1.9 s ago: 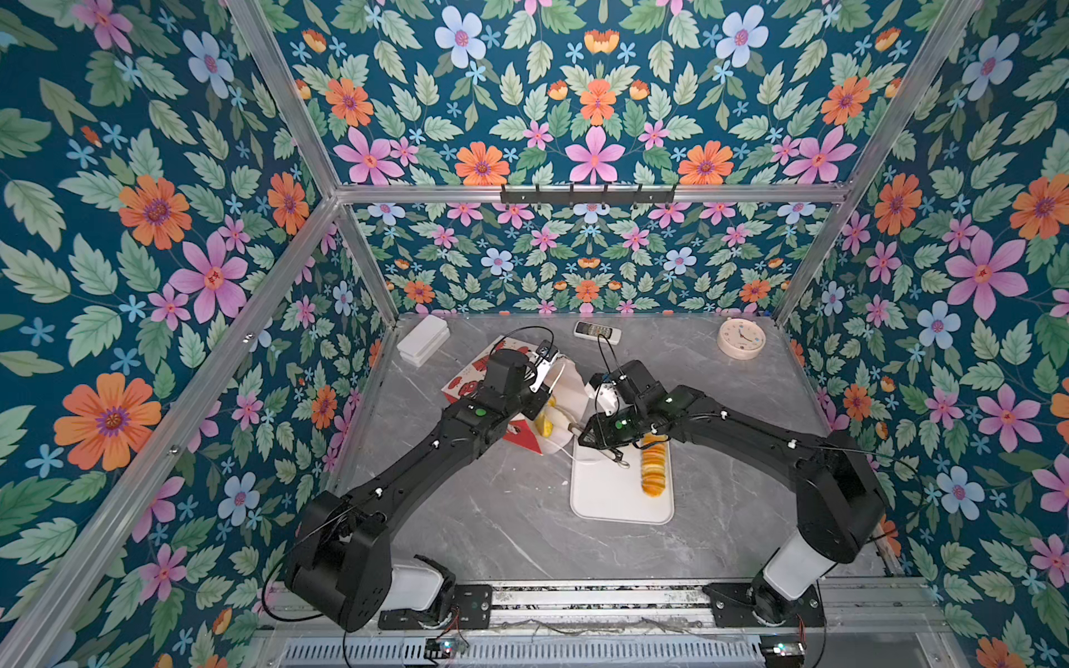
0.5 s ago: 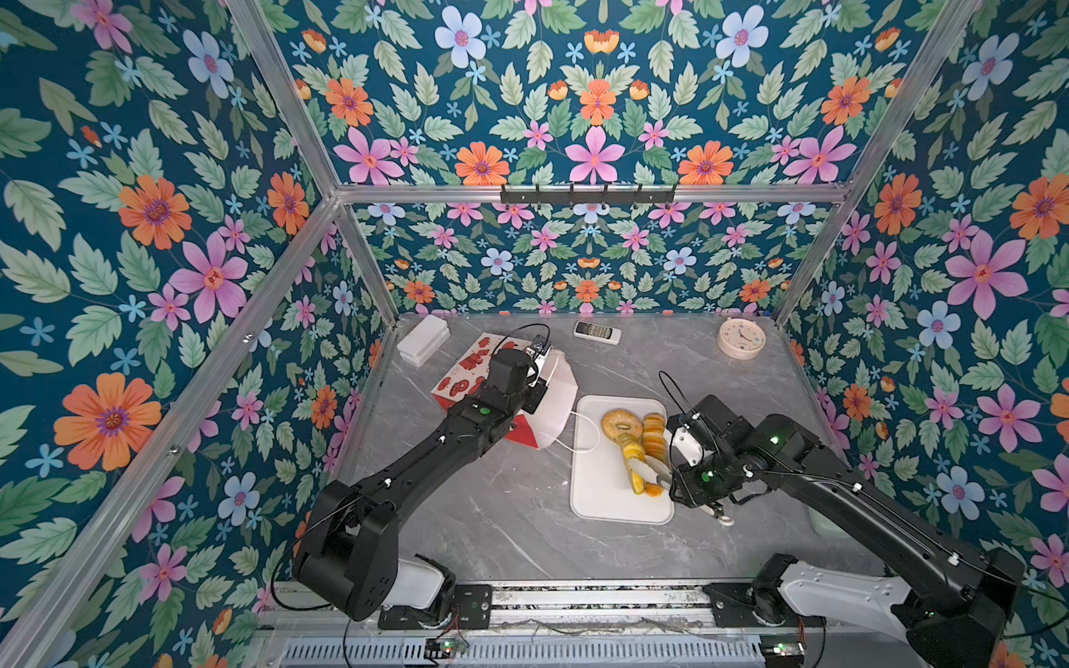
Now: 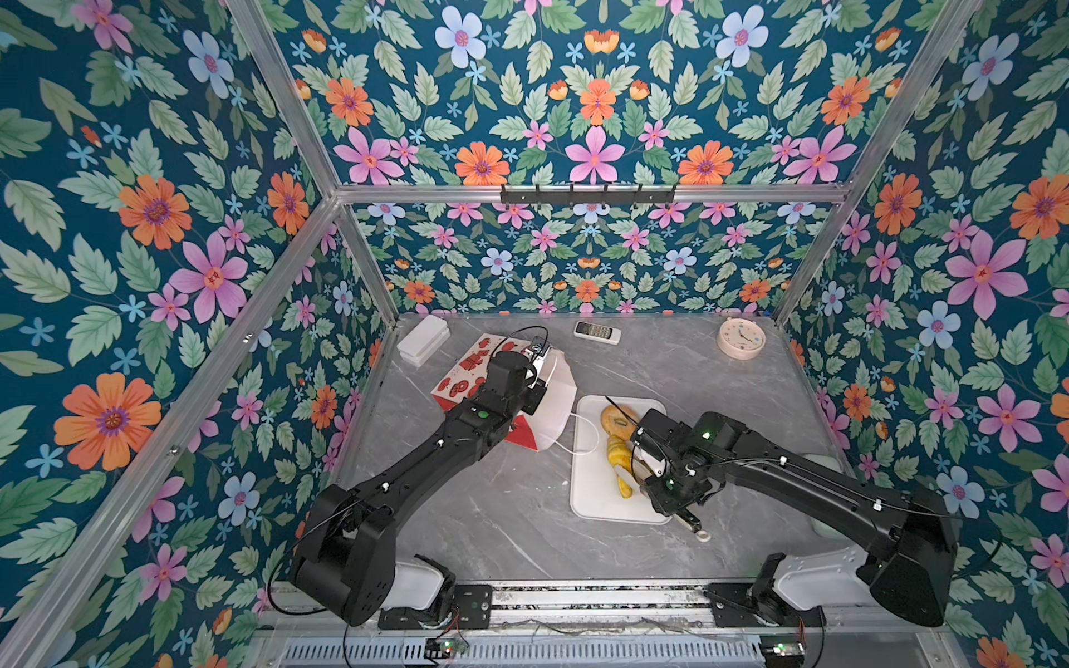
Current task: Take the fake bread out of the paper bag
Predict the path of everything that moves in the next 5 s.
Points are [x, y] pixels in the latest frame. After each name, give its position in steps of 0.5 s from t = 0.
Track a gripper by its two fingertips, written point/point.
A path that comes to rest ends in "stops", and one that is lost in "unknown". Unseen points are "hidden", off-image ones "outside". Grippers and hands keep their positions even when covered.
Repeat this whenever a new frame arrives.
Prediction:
white-tipped tongs: [658, 499] [643, 501] [636, 500] [628, 499] [633, 491] [663, 469] [620, 455] [577, 443] [563, 434] stops
right gripper: [646, 494]/[655, 486] [631, 494]/[640, 486] [626, 496]/[636, 487] [620, 498]/[633, 488] [625, 491]/[638, 479] [655, 471]/[670, 463] [613, 459]/[627, 449] [571, 448]/[583, 438] [556, 439]/[568, 430] stops

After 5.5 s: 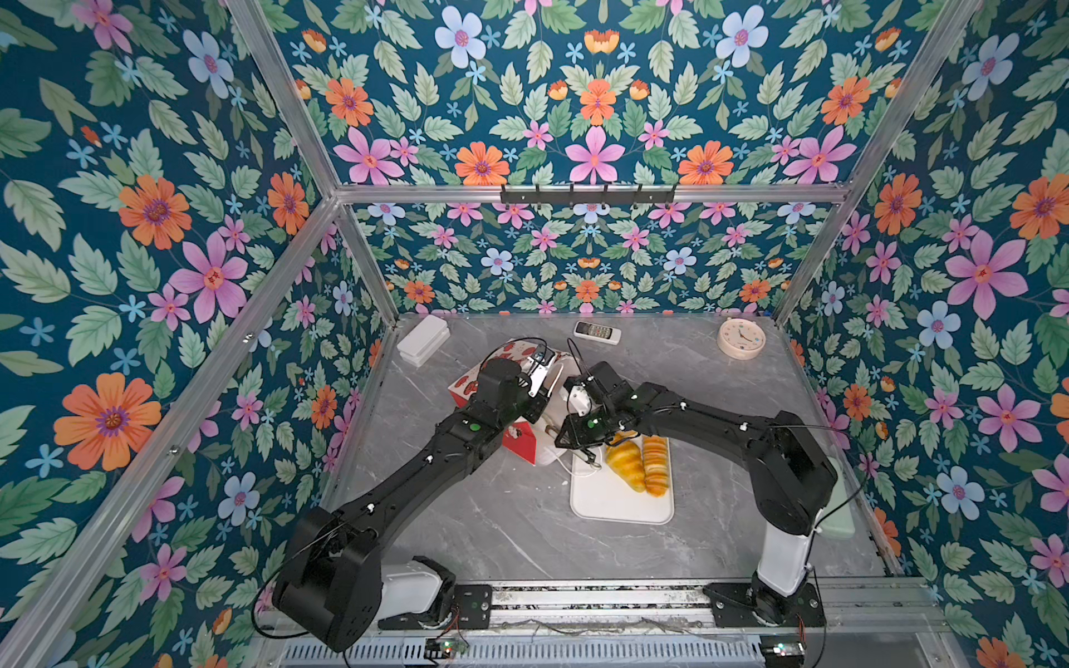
red and white paper bag: [513, 399] [515, 398] [512, 396] [507, 394] [494, 390] [490, 388] stops
braided fake bread roll: hidden [550, 415] [580, 422] [608, 434] [614, 455] [605, 458] [595, 459] [596, 467] [596, 469] [591, 474] [586, 477]
white-tipped tongs: [560, 429] [595, 447] [633, 465] [662, 472] [666, 487] [654, 496] [641, 503] [638, 506] [634, 509] stops
left gripper: [551, 357]/[556, 361] [552, 356]/[557, 360] [549, 356]/[554, 359] [541, 353]/[546, 356] [526, 347]/[531, 348] [518, 344]/[524, 346] [511, 342]/[518, 344] stops
right gripper: [556, 434]/[565, 428] [589, 448]/[597, 440] [626, 466]/[635, 458] [654, 473]/[662, 464] [654, 484]/[662, 476] [643, 492]/[651, 484] [631, 500]/[640, 492] [629, 504]/[637, 495] [625, 507]/[633, 498] [620, 510]/[629, 501] [616, 508]/[626, 498]

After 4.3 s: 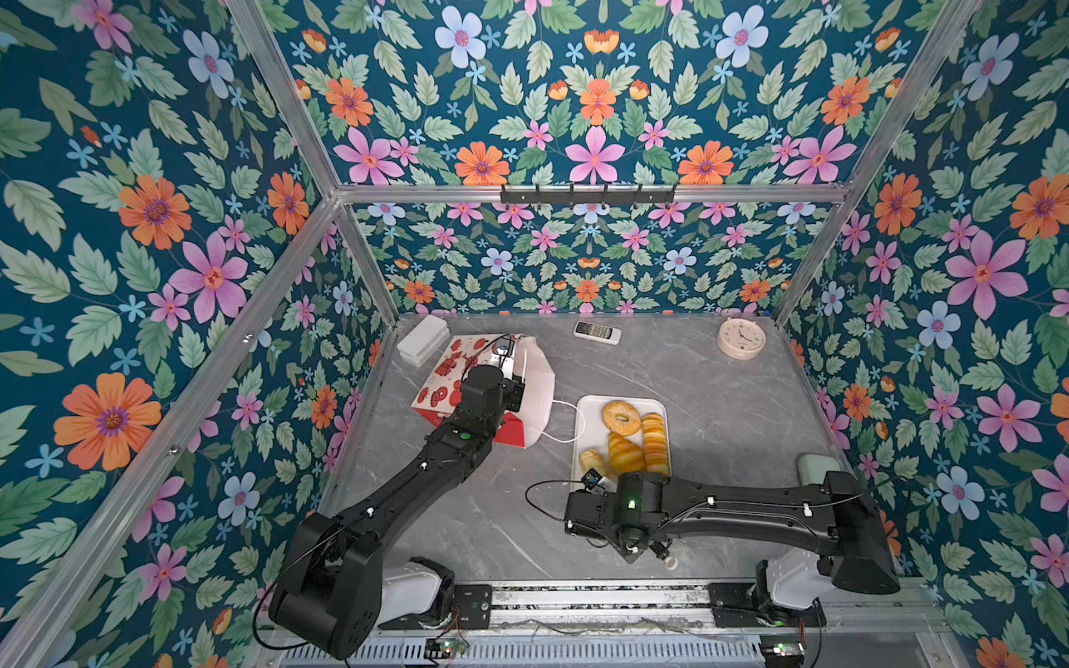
white-tipped tongs: [631, 514] [628, 511] [624, 508] [620, 506] [617, 503] [624, 503] [637, 501] [624, 483] [610, 465] [588, 445] [562, 425]
right gripper: [621, 511]/[630, 503] [618, 509]/[627, 500] [614, 507]/[625, 496] [610, 506]/[621, 494] [607, 503]/[620, 491] [613, 503]/[627, 491] [626, 500]/[639, 488] [615, 486]/[628, 473] [604, 472]/[617, 458] [583, 453]/[597, 441] [557, 432]/[570, 421]

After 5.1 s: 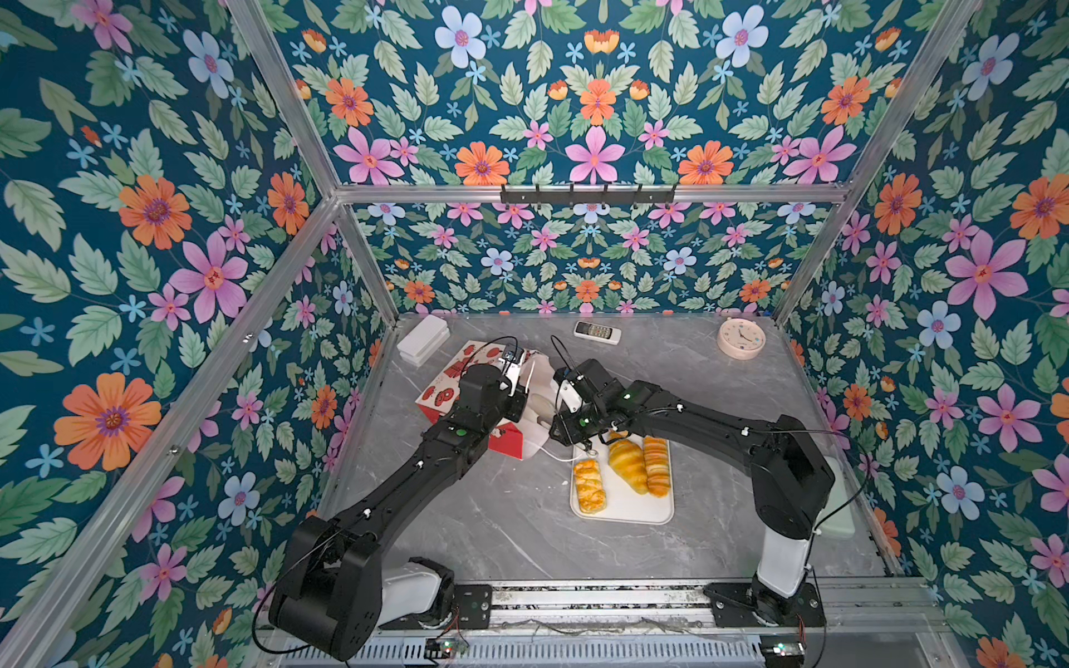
red and white paper bag: [489, 397] [489, 399] [489, 399] [489, 397] [488, 395] [486, 392] [483, 388] [478, 390] [470, 397] stops
triangular fake bread: hidden hidden hidden hidden [536, 400] [544, 399] [567, 398] [597, 393] [598, 394] [596, 405] [593, 416]
white-tipped tongs: [556, 421] [548, 419] [546, 421] [569, 424] [587, 425] [599, 423] [629, 427] [656, 424] [655, 423] [654, 434] [651, 446]
right gripper: [551, 428]/[565, 417] [543, 426]/[556, 417] [543, 426]/[551, 419] [567, 429]/[575, 422] [585, 430]/[593, 423] [595, 428]/[604, 421] [624, 431]/[633, 422] [651, 427]/[659, 420] [648, 426]/[657, 418] [644, 434]/[653, 425] [640, 443]/[648, 434]

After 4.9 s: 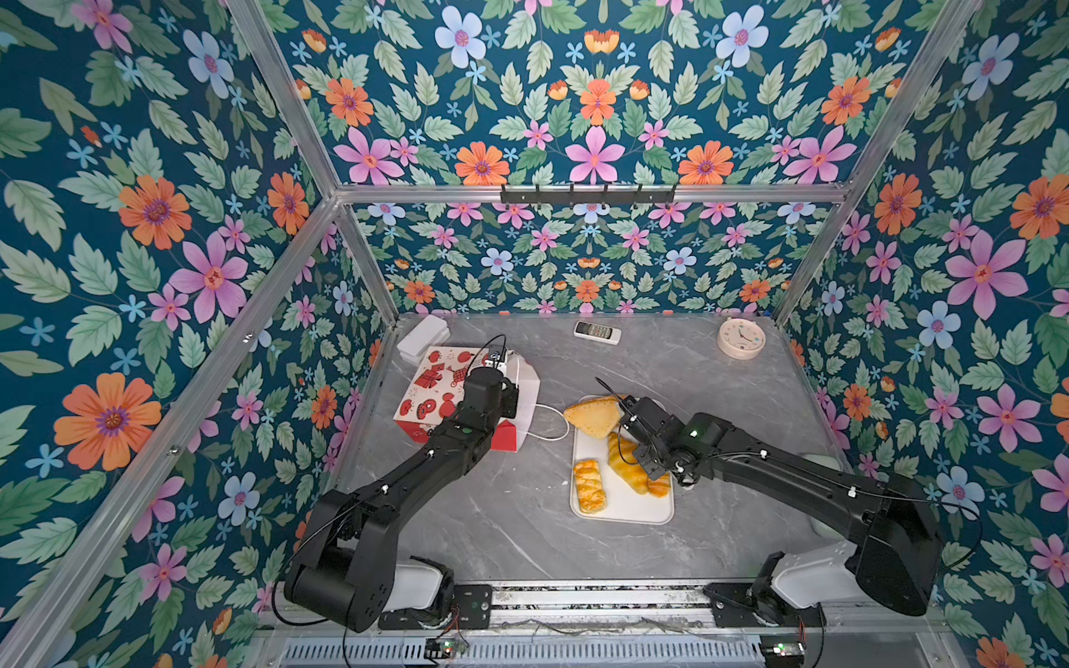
white-tipped tongs: [651, 446] [651, 447] [649, 454] [643, 465] [641, 470] [645, 456] [654, 440] [648, 446] stops
right gripper: [640, 443]/[648, 434] [640, 444]/[648, 435] [636, 450]/[646, 442] [631, 463]/[642, 452] [632, 471]/[644, 460] [640, 461]/[652, 448] [648, 445]/[661, 435] [641, 449]/[655, 439] stops

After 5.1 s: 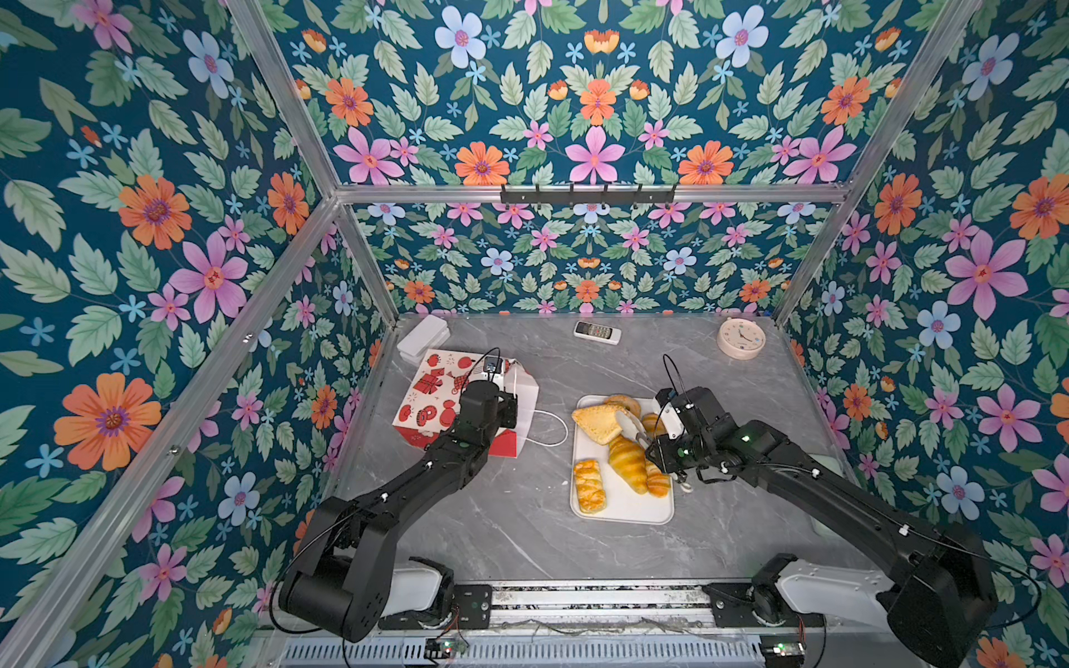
red and white paper bag: [466, 402] [466, 402] [466, 402] [467, 404] [468, 406] [468, 406] [468, 406] [471, 404] [483, 398] [495, 392] [501, 393]
triangular fake bread: [598, 423] [623, 391] [641, 391] [645, 401] [648, 411] [636, 421] [624, 419] [621, 419] hidden hidden hidden
white-tipped tongs: [651, 448] [675, 426] [687, 434] [672, 447] [658, 459] [656, 476] [653, 475] [651, 463] [610, 447] [569, 431] [554, 431]
left gripper: [498, 367]/[504, 369] [498, 367]/[504, 369] [498, 367]/[504, 369] [497, 370]/[504, 372] [496, 372]/[503, 374] [496, 372]/[503, 374] [496, 372]/[502, 374] [494, 369]/[501, 371] [507, 357]/[513, 359] [520, 345]/[525, 348] [530, 350]/[534, 353]
right gripper: [648, 451]/[656, 443] [670, 431]/[678, 424] [678, 431]/[687, 424] [665, 443]/[674, 438] [651, 456]/[661, 453] [648, 471]/[658, 466] [643, 471]/[655, 464] [640, 463]/[655, 453] [601, 450]/[615, 439] [562, 437]/[574, 425] [548, 436]/[560, 425]

